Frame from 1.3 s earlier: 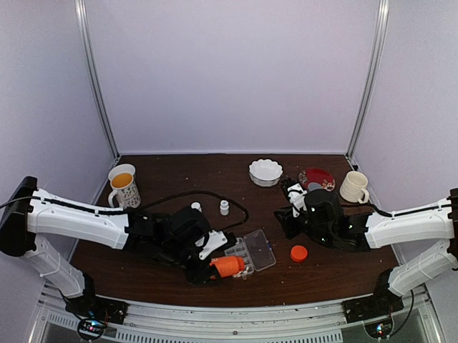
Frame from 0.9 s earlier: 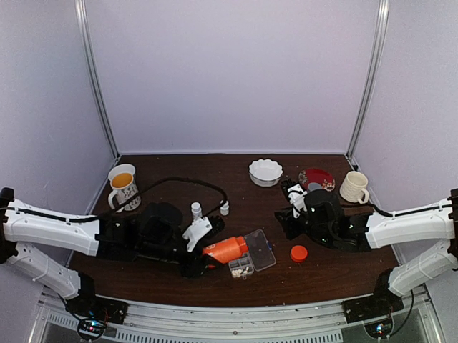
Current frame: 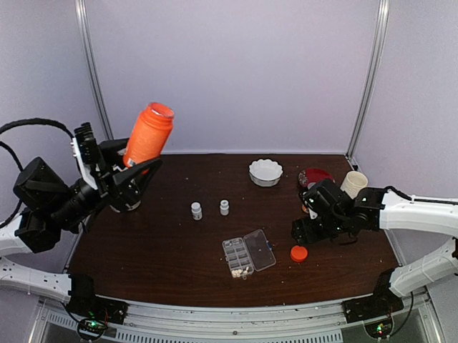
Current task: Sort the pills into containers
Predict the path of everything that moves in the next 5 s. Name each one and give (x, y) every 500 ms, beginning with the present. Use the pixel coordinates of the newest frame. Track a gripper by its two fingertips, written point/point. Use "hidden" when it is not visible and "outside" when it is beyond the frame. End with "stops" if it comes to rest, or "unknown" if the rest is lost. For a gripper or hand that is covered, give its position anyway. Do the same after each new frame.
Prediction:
orange pill bottle: (149, 136) (146, 140) (143, 143) (142, 147) (149, 152) (159, 159) (194, 185) (225, 203) (235, 210) (239, 215) (240, 218)
orange bottle cap: (298, 253) (298, 253) (298, 253) (298, 254) (298, 254) (297, 243) (289, 202) (276, 191) (270, 196) (266, 201) (264, 209)
robot's left gripper: (148, 139)/(160, 159) (140, 142)/(153, 161) (141, 147)/(153, 167) (141, 148)/(153, 167) (148, 154)/(160, 174) (153, 156)/(165, 176) (187, 184)/(196, 202) (223, 207)/(223, 224) (232, 214)/(230, 231) (235, 219)/(233, 235) (235, 224)/(233, 240)
robot's right gripper: (292, 234)/(315, 227) (289, 256)/(311, 248) (289, 255)/(307, 249) (291, 256)/(308, 249) (290, 255)/(307, 249) (289, 247)/(303, 242) (285, 201)/(299, 198) (273, 193)/(279, 188) (270, 200)/(269, 192) (265, 206)/(266, 195) (265, 218)/(268, 204)

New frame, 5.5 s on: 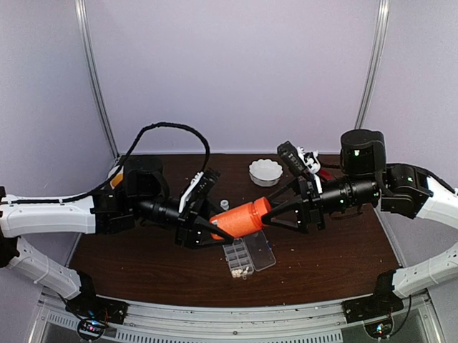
orange pill bottle: (240, 219) (236, 217) (230, 217) (218, 211) (222, 199) (224, 201) (226, 203) (228, 224) (230, 228) stops
orange bottle cap: (263, 212) (260, 207) (255, 209) (242, 206) (245, 198) (246, 198) (248, 199) (251, 221) (254, 225) stops
robot's left gripper: (236, 224)/(232, 240) (234, 222)/(227, 237) (228, 224)/(220, 238) (213, 210)/(212, 231) (215, 188)/(217, 212) (218, 181)/(220, 204) (218, 195)/(222, 217) (225, 225)/(218, 248) (226, 226)/(221, 248) stops
robot's right gripper: (263, 218)/(264, 203) (260, 218)/(260, 199) (252, 223)/(253, 198) (237, 219)/(243, 202) (240, 198)/(249, 201) (241, 199)/(254, 212) (281, 218)/(293, 197) (277, 229)/(281, 185) (268, 244)/(264, 197) (261, 246)/(256, 208) (260, 243)/(256, 211)

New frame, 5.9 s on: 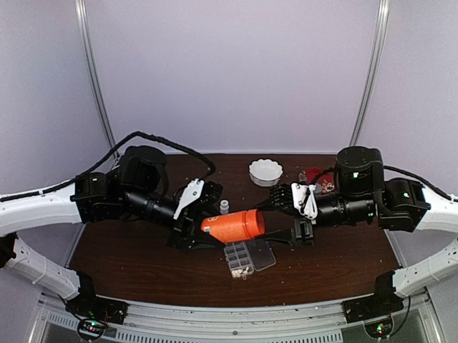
orange pill bottle: (232, 227) (232, 207) (232, 188) (229, 185) (224, 201) (225, 215) (228, 220) (229, 223) (229, 224) (226, 210) (233, 180)
orange bottle cap: (255, 223) (254, 205) (254, 187) (249, 181) (244, 194) (247, 209) (250, 215) (251, 218) (251, 219) (249, 206) (254, 176)
robot's left gripper: (227, 225)/(224, 245) (220, 197)/(221, 220) (221, 169)/(224, 192) (219, 173)/(223, 195) (217, 201)/(218, 223) (220, 221)/(215, 241) (224, 223)/(218, 242) (225, 225)/(219, 243) (225, 226)/(218, 245) (221, 207)/(219, 228) (221, 168)/(225, 193)
robot's right gripper: (255, 238)/(254, 212) (243, 209)/(252, 198) (247, 179)/(255, 187) (273, 171)/(283, 170) (286, 209)/(288, 168) (262, 241)/(257, 192) (256, 236)/(253, 193) (254, 236)/(250, 203) (253, 237)/(249, 207) (249, 224)/(253, 202) (249, 204)/(257, 200)

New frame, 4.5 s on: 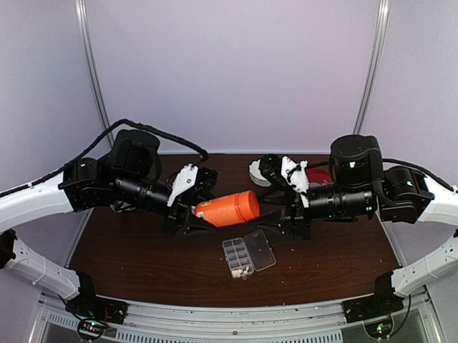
orange pill bottle: (226, 209) (233, 177) (231, 187) (232, 207) (231, 212) (231, 213) (232, 204) (236, 193) (234, 163) (226, 177) (228, 196)
orange bottle cap: (248, 205) (255, 174) (253, 183) (256, 204) (254, 210) (253, 211) (254, 201) (257, 190) (254, 162) (243, 172) (247, 189)
robot's left gripper: (221, 207)/(219, 228) (221, 168)/(225, 193) (223, 181)/(225, 204) (227, 204)/(225, 227) (226, 209)/(222, 232) (226, 210)/(222, 233) (222, 208)/(220, 231) (229, 183)/(231, 207) (221, 152)/(227, 174) (216, 171)/(221, 193) (224, 201)/(222, 222)
robot's right gripper: (249, 224)/(253, 202) (249, 204)/(257, 200) (290, 210)/(296, 176) (263, 236)/(264, 185) (256, 233)/(255, 192) (254, 228)/(253, 199) (249, 226)/(251, 199) (250, 198)/(262, 189) (252, 197)/(255, 200) (271, 186)/(279, 186) (268, 226)/(273, 180)

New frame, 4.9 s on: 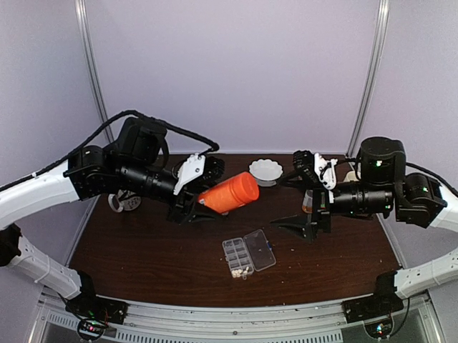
orange pill bottle: (228, 194) (229, 203) (230, 211) (230, 213) (228, 214) (229, 205) (231, 195) (232, 194) (236, 196) (287, 203) (315, 214)
orange bottle cap: (246, 187) (248, 196) (250, 204) (249, 207) (248, 207) (249, 200) (251, 188) (252, 186) (257, 188) (304, 194) (322, 204)
robot's left gripper: (224, 196)/(222, 217) (225, 212)/(221, 232) (226, 215)/(222, 235) (226, 217)/(221, 237) (224, 218)/(220, 237) (223, 214)/(221, 234) (226, 197)/(226, 217) (228, 199)/(227, 220) (232, 198)/(230, 218) (201, 178)/(212, 213) (172, 180)/(197, 200)
robot's right gripper: (271, 224)/(277, 182) (254, 228)/(254, 183) (247, 226)/(246, 189) (247, 220)/(245, 198) (244, 219)/(245, 195) (244, 213)/(250, 196) (236, 206)/(254, 184) (232, 201)/(247, 182) (237, 200)/(247, 186) (283, 203)/(296, 193) (312, 212)/(327, 208)

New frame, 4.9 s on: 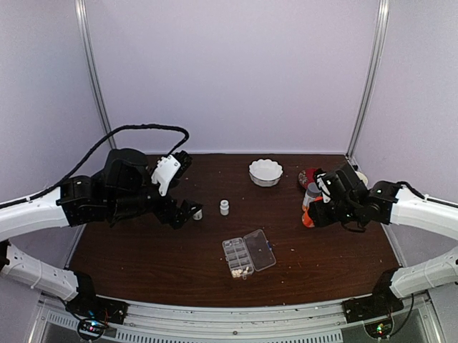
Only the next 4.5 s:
grey-capped pill bottle with white label: (311, 198) (311, 198) (311, 198) (311, 198) (311, 198) (311, 198) (311, 198) (310, 196) (297, 189) (243, 181)
robot's left gripper: (177, 182)/(200, 205) (174, 183)/(199, 200) (178, 183)/(202, 201) (182, 182)/(205, 201) (185, 183)/(208, 202) (186, 184)/(208, 203) (185, 184)/(208, 203) (184, 182)/(207, 201) (178, 180)/(200, 199) (171, 174)/(190, 199)
robot's right gripper: (309, 212)/(325, 208) (315, 217)/(330, 214) (308, 215)/(334, 209) (312, 181)/(338, 177) (310, 190)/(329, 187) (305, 188)/(325, 185) (305, 189)/(323, 186) (306, 187)/(320, 185) (300, 175)/(314, 173) (243, 170)/(254, 168)

